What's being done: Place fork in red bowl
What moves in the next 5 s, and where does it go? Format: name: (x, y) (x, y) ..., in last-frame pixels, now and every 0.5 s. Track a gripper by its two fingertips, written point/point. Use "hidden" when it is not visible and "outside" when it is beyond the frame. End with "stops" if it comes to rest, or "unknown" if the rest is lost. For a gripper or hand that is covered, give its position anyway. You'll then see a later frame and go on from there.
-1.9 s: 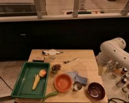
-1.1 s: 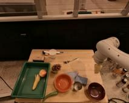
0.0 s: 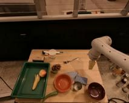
robot's right gripper: (90, 68)/(88, 56) (87, 67)/(85, 55) (85, 66)/(83, 55) (83, 65)/(82, 54) (83, 65)/(82, 55) (83, 65)/(82, 55) (83, 65)/(82, 56) (83, 65)/(82, 56) (83, 66)/(83, 56) (83, 66)/(83, 57) (84, 65)/(83, 57)

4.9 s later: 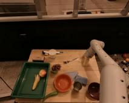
robot's right gripper: (84, 66)/(83, 57) (84, 64)/(84, 60) (84, 62)/(84, 61) (85, 61)/(85, 60) (84, 60)/(84, 59) (85, 60)/(85, 58) (85, 61)/(85, 59) (86, 61)/(85, 60) (86, 62)/(86, 60) (86, 65)/(85, 61) (86, 65)/(85, 62)

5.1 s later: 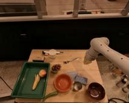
metal fork: (71, 61) (71, 61) (71, 61) (71, 61) (71, 61) (71, 61) (71, 61) (71, 61) (71, 61) (72, 62) (73, 63)
robot's right gripper: (85, 65)/(85, 63) (85, 66)/(85, 64) (88, 71)/(85, 65) (84, 68)/(79, 56) (77, 63)/(72, 52) (75, 64)/(69, 53) (74, 66)/(69, 56) (74, 68)/(69, 58) (72, 67)/(70, 62) (72, 64)/(72, 63) (73, 64)/(73, 64)

